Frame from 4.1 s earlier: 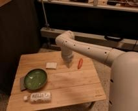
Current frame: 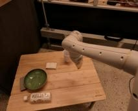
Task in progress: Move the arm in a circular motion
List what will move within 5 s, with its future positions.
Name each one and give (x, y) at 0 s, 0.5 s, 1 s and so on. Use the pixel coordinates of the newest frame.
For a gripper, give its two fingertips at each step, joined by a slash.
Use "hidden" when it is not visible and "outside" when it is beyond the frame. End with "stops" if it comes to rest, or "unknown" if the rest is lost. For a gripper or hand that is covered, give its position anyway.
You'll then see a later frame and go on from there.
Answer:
robot's right gripper: (78, 66)/(77, 65) (92, 74)/(91, 73) (91, 90)/(90, 88) (76, 92)/(75, 91) (62, 86)/(61, 85) (51, 87)/(50, 86) (51, 77)/(50, 77) (55, 73)/(54, 72) (55, 68)/(55, 68) (60, 66)/(60, 66) (65, 67)/(65, 67)

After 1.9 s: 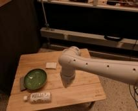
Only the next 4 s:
robot's right gripper: (65, 86)/(64, 85) (52, 87)/(51, 87) (51, 80)/(50, 79) (54, 74)/(54, 73) (56, 69)/(55, 68) (58, 67)/(58, 66) (65, 67)/(64, 66) (68, 69)/(68, 68) (69, 72)/(68, 71)

